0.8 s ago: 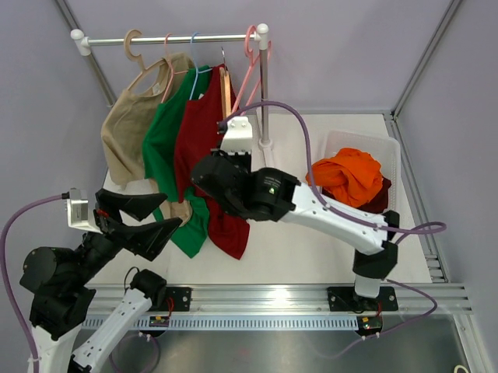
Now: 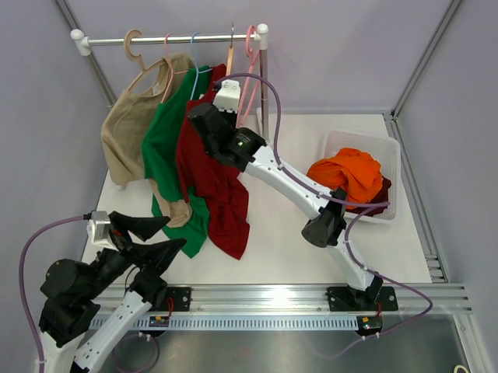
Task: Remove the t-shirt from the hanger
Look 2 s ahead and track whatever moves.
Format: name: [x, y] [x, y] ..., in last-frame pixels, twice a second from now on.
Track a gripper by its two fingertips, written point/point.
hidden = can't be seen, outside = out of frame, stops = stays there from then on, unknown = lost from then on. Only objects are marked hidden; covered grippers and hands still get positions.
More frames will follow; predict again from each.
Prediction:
wooden hanger: [229, 81] [227, 83] [230, 88] [233, 94] [232, 98]
robot's left gripper: [169, 217]/[185, 237] [169, 216]/[186, 234] [168, 214]/[185, 232] [160, 211]/[180, 229] [163, 212]/[184, 225]
robot's right gripper: [222, 118]/[225, 118] [222, 116]/[225, 116] [216, 125]/[243, 127] [237, 163]/[269, 158] [309, 198]/[331, 193]

